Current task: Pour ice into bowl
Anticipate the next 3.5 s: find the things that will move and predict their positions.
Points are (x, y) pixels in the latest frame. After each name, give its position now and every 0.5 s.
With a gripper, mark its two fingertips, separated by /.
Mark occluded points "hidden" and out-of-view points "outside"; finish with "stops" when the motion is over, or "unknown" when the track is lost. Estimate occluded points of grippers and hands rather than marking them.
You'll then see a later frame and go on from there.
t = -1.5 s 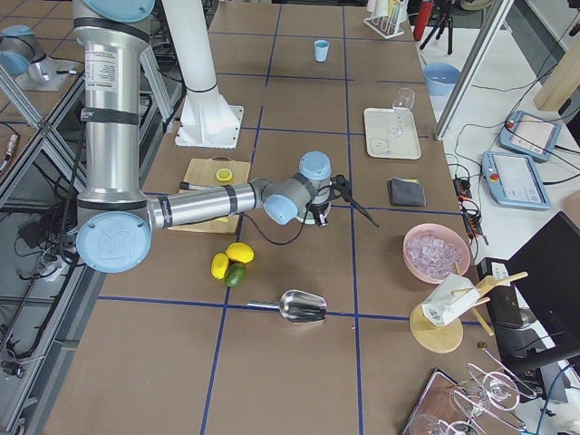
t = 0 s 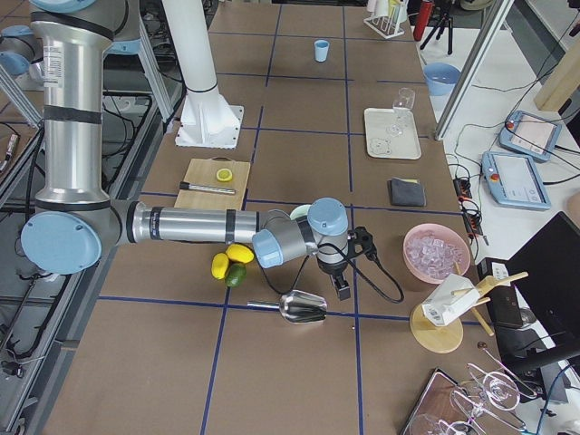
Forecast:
robot's right gripper: (330, 270)/(341, 298) (313, 284)/(318, 315) (304, 280)/(307, 312) stops

